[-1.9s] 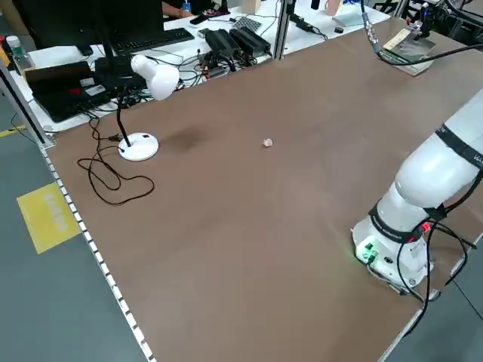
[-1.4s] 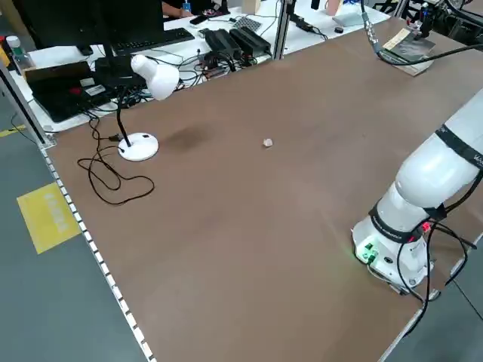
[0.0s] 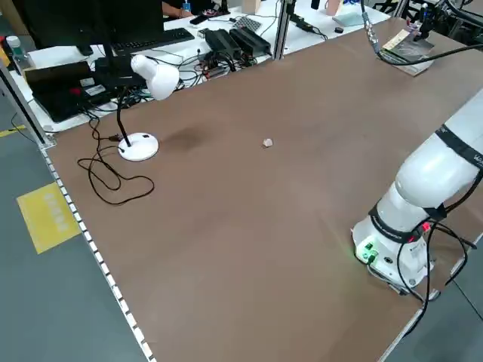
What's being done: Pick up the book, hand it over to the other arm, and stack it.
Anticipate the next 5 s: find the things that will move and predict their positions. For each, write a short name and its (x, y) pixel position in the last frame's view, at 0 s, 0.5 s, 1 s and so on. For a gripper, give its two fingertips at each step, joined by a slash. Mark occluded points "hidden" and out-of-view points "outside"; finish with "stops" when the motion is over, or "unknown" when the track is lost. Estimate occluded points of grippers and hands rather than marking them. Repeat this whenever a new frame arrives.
robot gripper: (414, 40)/(417, 44) (413, 43)/(413, 40) (412, 45)/(409, 35) (415, 45)/(409, 32) (417, 45)/(408, 29) (421, 41)/(409, 24) (425, 34)/(413, 18) (426, 27)/(414, 11) (424, 20)/(412, 5) (424, 17)/(412, 3) (423, 14)/(411, 2)

